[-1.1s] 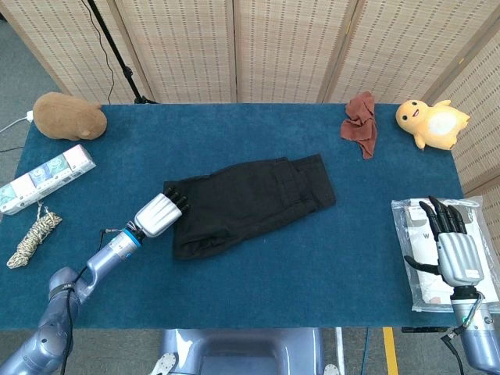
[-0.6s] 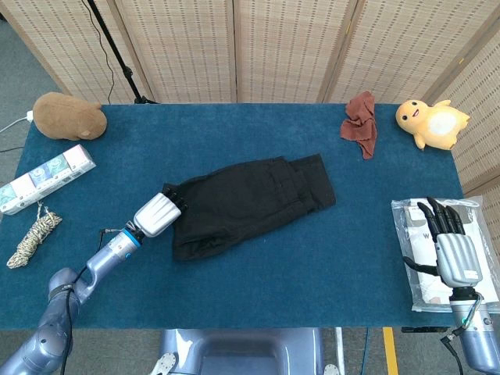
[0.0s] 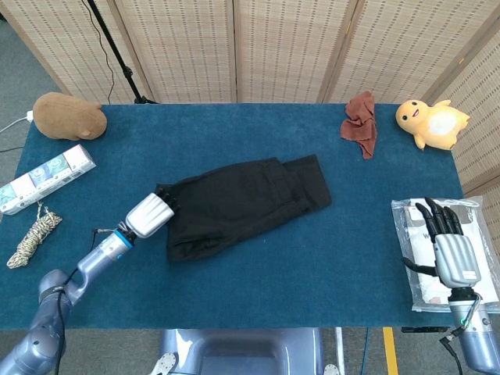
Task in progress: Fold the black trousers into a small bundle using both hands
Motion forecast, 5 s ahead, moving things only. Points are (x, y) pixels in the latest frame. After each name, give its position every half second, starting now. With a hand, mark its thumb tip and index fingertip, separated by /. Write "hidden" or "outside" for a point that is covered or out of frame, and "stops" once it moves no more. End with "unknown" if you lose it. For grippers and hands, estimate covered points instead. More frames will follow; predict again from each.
black trousers: (239, 205) (205, 214) (181, 227) (166, 236) (187, 225) (200, 218) (209, 214) (205, 217) stops
left robot hand: (173, 217)/(179, 207) (134, 227)/(142, 215) (104, 248)/(112, 235) (89, 257)/(97, 243) (123, 223)/(131, 210) (173, 199)/(181, 186) (222, 183)/(230, 169) (225, 182)/(244, 150) (185, 208)/(207, 176) (156, 233)/(173, 218) (162, 239)/(178, 220)
right robot hand: (402, 258)/(416, 203) (395, 261)/(406, 206) (393, 261)/(403, 207) (393, 261)/(402, 207) (400, 259)/(411, 204) stops

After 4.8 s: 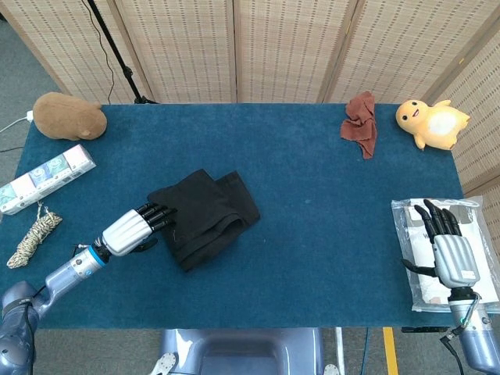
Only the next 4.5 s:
black trousers: (205, 217) (205, 217) (205, 217) (205, 217) (205, 217) (199, 218) (161, 234) (117, 253) (115, 258) (114, 260)
left robot hand: (157, 240)/(174, 221) (170, 237)/(184, 219) (174, 235)/(190, 214) (177, 233)/(196, 211) (181, 230)/(197, 211) (178, 227)/(186, 215) (132, 247)/(143, 231) (84, 275)/(100, 251) (68, 273)/(74, 230) (59, 272)/(59, 217)
right robot hand: (402, 259)/(414, 205) (402, 259)/(415, 205) (404, 259)/(416, 205) (402, 259)/(415, 205) (400, 259)/(413, 205) (400, 261)/(411, 207) (393, 264)/(401, 210) (382, 267)/(387, 213) (386, 269)/(392, 214) (389, 270)/(395, 214)

